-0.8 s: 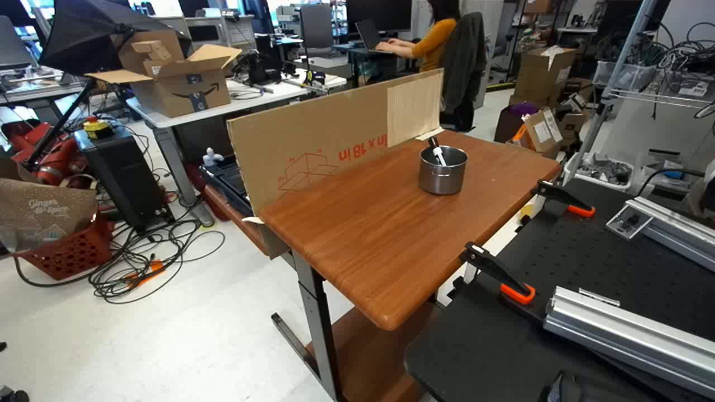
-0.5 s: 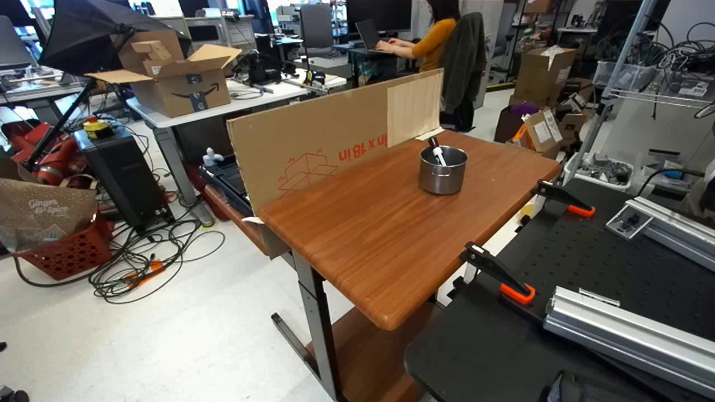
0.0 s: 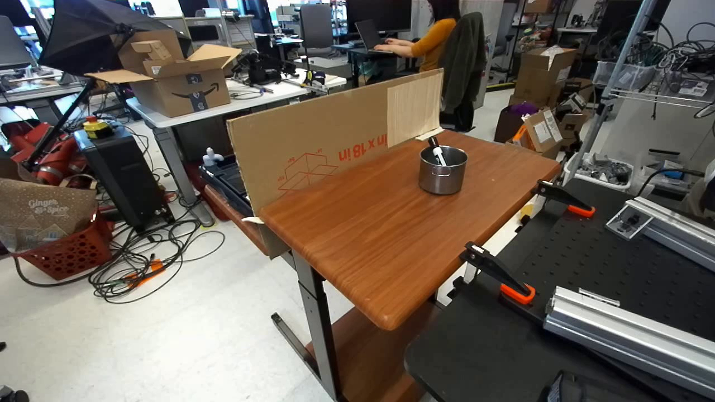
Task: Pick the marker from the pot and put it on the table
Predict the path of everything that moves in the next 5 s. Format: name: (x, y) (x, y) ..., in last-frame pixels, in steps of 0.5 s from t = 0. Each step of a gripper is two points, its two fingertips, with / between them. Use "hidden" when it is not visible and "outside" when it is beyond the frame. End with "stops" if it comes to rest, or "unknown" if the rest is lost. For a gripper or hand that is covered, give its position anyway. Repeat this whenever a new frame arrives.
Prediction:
gripper: outside (494, 52)/(452, 54) (461, 94)/(420, 99) (453, 114)/(415, 121) (452, 130)/(415, 138) (440, 139)/(411, 147) (427, 143)/(418, 146) (425, 142)/(420, 143) (437, 140)/(412, 147) (438, 142)/(417, 151) (429, 145)/(423, 148)

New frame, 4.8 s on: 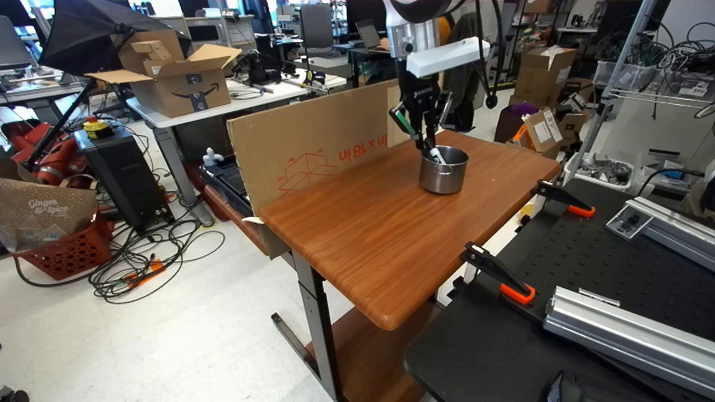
white marker with black cap: (439, 161) (435, 151) (431, 140) (427, 129) (409, 132) (387, 154) (368, 178) (360, 194) (353, 201) stops
gripper: (432, 144)/(422, 149) (429, 145)/(423, 148) (427, 134)/(421, 137) (417, 109)/(409, 110) (402, 97)/(394, 98) (382, 131)/(373, 131) (368, 158)/(359, 157) (363, 178)/(354, 177) (359, 189)/(351, 188) (367, 192)/(338, 190) (374, 191)/(334, 188)

